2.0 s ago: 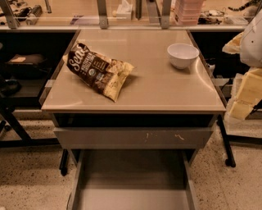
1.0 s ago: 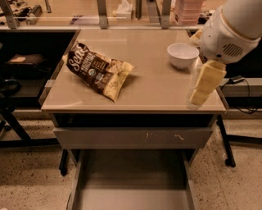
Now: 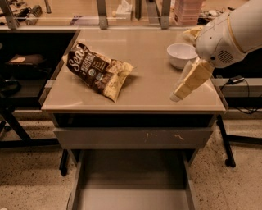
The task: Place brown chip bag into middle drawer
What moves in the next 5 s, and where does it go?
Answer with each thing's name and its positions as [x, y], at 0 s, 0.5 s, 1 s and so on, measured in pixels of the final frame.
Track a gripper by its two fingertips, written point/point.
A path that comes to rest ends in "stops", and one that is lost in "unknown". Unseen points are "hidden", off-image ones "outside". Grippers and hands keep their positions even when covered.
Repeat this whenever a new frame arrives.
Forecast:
robot gripper: [174, 98]/[182, 34] [168, 97]/[177, 36] [155, 94]/[167, 40] [138, 84]/[155, 35] [122, 80]/[139, 35] [115, 81]/[132, 37] [102, 82]/[117, 40] [91, 84]/[105, 43] [86, 80]/[96, 49] [86, 74]/[92, 55] [87, 71]/[92, 59]

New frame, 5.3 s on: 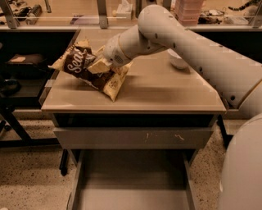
brown chip bag: [94, 70] [103, 73] [127, 84] [136, 84] [143, 94] [155, 131] [165, 161] [161, 167] [151, 184] [146, 187] [143, 189]
robot gripper: [88, 69]/[92, 61] [99, 70]/[102, 63] [124, 81]/[127, 72] [134, 81]/[137, 72] [142, 91]/[145, 82] [154, 128]/[157, 119] [164, 159]/[166, 150] [159, 164]/[161, 155] [148, 183]/[151, 174] [143, 187]/[145, 179] [141, 190]/[143, 183]

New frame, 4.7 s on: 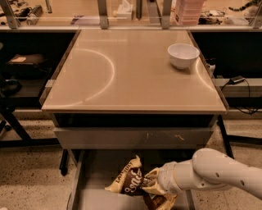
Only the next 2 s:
brown chip bag: [144, 188] [143, 190] [142, 192] [140, 192] [138, 192]
robot gripper: [142, 188]/[144, 181] [140, 191]/[142, 184] [139, 193]/[140, 186] [137, 193]/[138, 186] [135, 192]/[136, 186]

